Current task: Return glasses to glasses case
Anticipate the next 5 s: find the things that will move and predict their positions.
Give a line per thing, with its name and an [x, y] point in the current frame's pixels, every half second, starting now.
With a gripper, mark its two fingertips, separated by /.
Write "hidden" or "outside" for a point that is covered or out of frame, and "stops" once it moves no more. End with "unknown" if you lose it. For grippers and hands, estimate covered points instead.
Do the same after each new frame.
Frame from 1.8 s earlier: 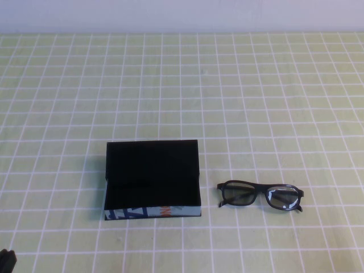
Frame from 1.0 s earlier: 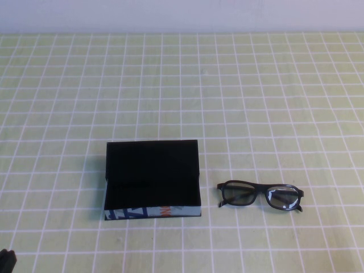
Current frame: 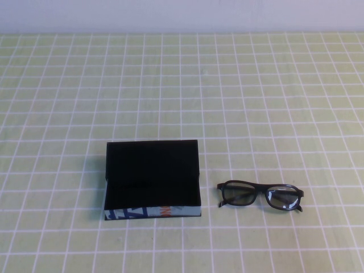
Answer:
black-framed glasses: [261, 196] [261, 196] [261, 196] [261, 196] [261, 196] [261, 196] [261, 196] [261, 196] [262, 197] [264, 199] [240, 161]
robot's right gripper: outside outside outside outside outside [278, 178]/[278, 178] [261, 189]/[265, 166] [256, 198]/[259, 178] [253, 195]/[256, 182] [253, 206]/[255, 195] [237, 166]/[238, 162]

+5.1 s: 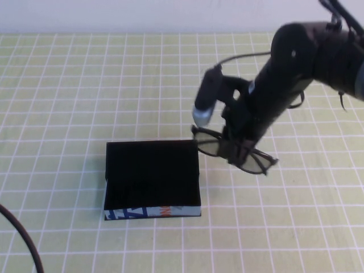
black-framed glasses: [234, 151] [150, 158] [153, 172] [155, 186] [156, 190] [156, 190] [156, 191] [155, 193] [154, 195] stops
robot's right gripper: [223, 154]/[224, 150] [142, 160]/[142, 156] [151, 188]/[151, 184] [147, 184]/[147, 177] [147, 173]/[148, 165] [154, 180]/[156, 170] [151, 195]/[153, 185] [152, 192]/[152, 191] [144, 196]/[145, 195] [144, 196]/[146, 189] [143, 137]/[145, 133]

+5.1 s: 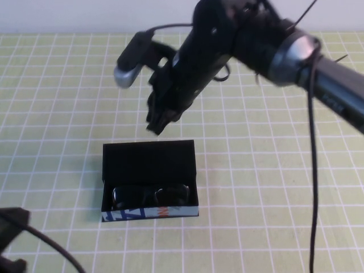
black glasses case: [150, 180] [150, 180] [150, 180] [150, 180] [151, 183] [149, 194] [148, 199] stops
robot's left gripper: [23, 218]/[23, 218] [96, 222]/[96, 222] [124, 223]/[124, 223] [123, 220]/[123, 220] [123, 219]/[123, 219] [116, 223]/[116, 223] [32, 161]/[32, 161] outside outside outside outside
robot's right gripper: [153, 121]/[154, 120] [192, 97]/[192, 97] [189, 131]/[189, 131] [172, 139]/[172, 139] [159, 143]/[159, 143] [138, 174]/[138, 174] [138, 182]/[138, 182] [143, 177]/[143, 177] [206, 63]/[206, 63] outside outside

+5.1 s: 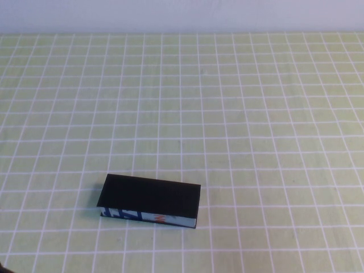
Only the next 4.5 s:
robot's left gripper: outside outside outside outside [9, 257]/[9, 257] stops

